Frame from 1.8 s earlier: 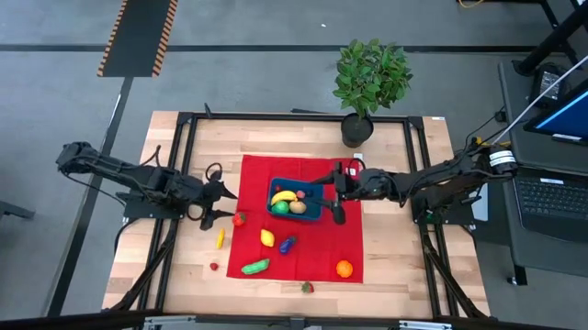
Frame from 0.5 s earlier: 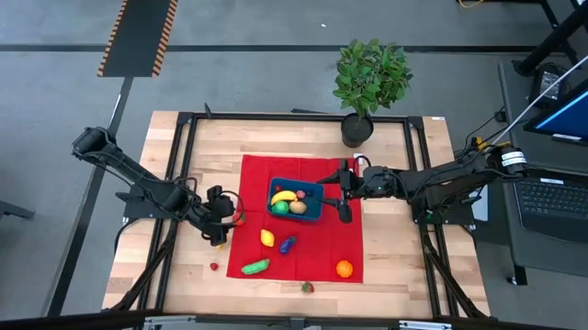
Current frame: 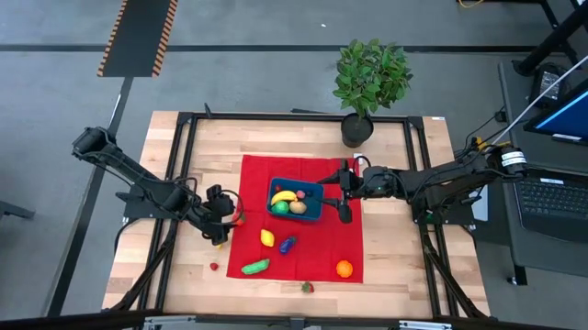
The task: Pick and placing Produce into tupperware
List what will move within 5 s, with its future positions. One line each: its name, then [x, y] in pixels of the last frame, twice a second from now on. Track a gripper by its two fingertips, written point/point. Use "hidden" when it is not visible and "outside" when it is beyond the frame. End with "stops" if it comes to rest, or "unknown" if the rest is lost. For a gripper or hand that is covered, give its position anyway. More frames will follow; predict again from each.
red toy tomato with green top: [239, 219] [239, 219] [239, 219] hidden hidden hidden hidden hidden hidden [234, 201] [231, 206]
robot's left gripper: [235, 208]/[238, 225] [235, 209]/[238, 225] [236, 210]/[240, 226] [238, 210]/[243, 226] [239, 210]/[243, 224] [238, 213]/[242, 224] [240, 214]/[243, 224] [239, 214]/[241, 224] [243, 208]/[244, 218] [235, 195]/[237, 205] [238, 203]/[237, 214]

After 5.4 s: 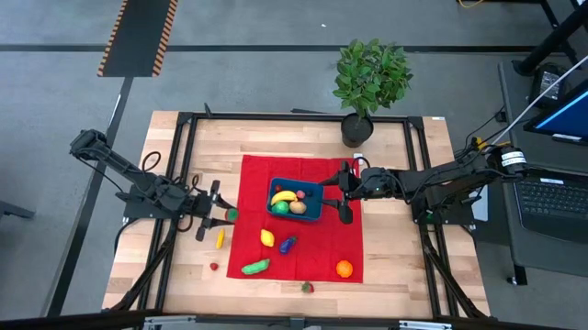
red toy tomato with green top: [231, 214] [233, 199] [239, 192] [254, 190] [279, 191] [296, 199] [303, 203] [305, 204] [307, 204] stops
robot's left gripper: [238, 212]/[235, 223] [240, 195]/[240, 206] [244, 189]/[245, 199] [259, 186]/[259, 196] [286, 189]/[284, 199] [305, 198]/[302, 207] [306, 201]/[303, 211] [306, 197]/[304, 206] [309, 200]/[307, 210] stops
robot's right gripper: [318, 201]/[319, 185] [317, 198]/[317, 183] [316, 196]/[317, 180] [326, 184]/[328, 169] [337, 189]/[338, 172] [339, 197]/[338, 181] stops

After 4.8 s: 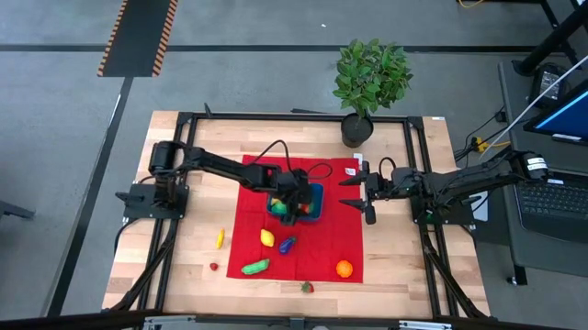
robot's left gripper: [310, 202]/[307, 214] [309, 197]/[306, 211] [312, 195]/[307, 210] [286, 202]/[280, 218] [257, 213]/[250, 229] [244, 217]/[236, 233] [240, 217]/[232, 233] [241, 213]/[235, 229] [233, 201]/[233, 216] [221, 207]/[225, 221] [209, 221]/[218, 233]

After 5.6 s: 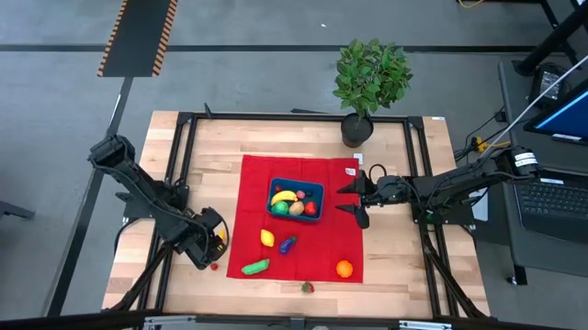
small yellow toy banana: [220, 238] hidden hidden hidden hidden hidden hidden hidden hidden [238, 220] [247, 206]
robot's left gripper: [208, 228]/[218, 239] [211, 232]/[222, 241] [213, 233]/[225, 241] [216, 232]/[228, 241] [216, 232]/[228, 240] [215, 236]/[225, 243] [216, 236]/[227, 243] [218, 237]/[223, 240] [221, 236]/[221, 236] [241, 219]/[241, 219] [251, 207]/[251, 207]

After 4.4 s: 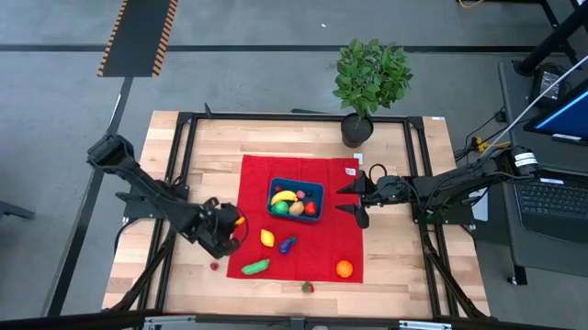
small yellow toy banana: [236, 224] [246, 206] [252, 204] [258, 201] [270, 199] [289, 197] [293, 197] stops
robot's left gripper: [237, 224]/[237, 224] [248, 204]/[248, 205] [259, 215]/[259, 216] [262, 209]/[262, 209] [275, 198]/[275, 198] [290, 198]/[290, 199] [293, 197]/[292, 199] [293, 197]/[292, 203] [294, 197]/[292, 207] [272, 210]/[270, 220] [247, 217]/[243, 227]
robot's right gripper: [335, 207]/[336, 193] [335, 207]/[336, 193] [335, 207]/[336, 193] [335, 206]/[335, 193] [335, 206]/[335, 193] [335, 207]/[336, 193] [336, 208]/[337, 194] [336, 208]/[337, 194] [335, 207]/[336, 193] [333, 205]/[334, 191] [331, 219]/[330, 204]

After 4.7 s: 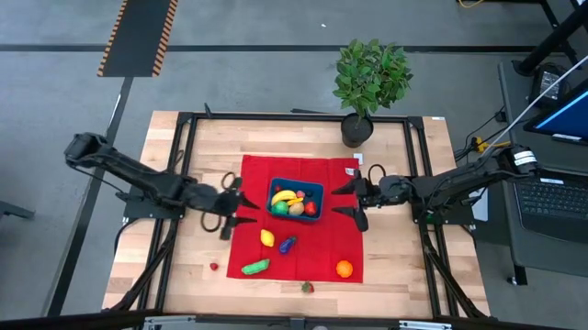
robot's left gripper: [261, 210]/[259, 220] [242, 218]/[238, 229] [237, 221]/[233, 231] stops
robot's right gripper: [332, 210]/[331, 194] [332, 232]/[330, 217] [330, 252]/[334, 237] [336, 267]/[346, 254] [335, 271]/[344, 259] [331, 273]/[341, 260] [332, 271]/[342, 259] [337, 270]/[348, 258] [332, 273]/[343, 261] [338, 278]/[349, 267] [342, 275]/[353, 264]

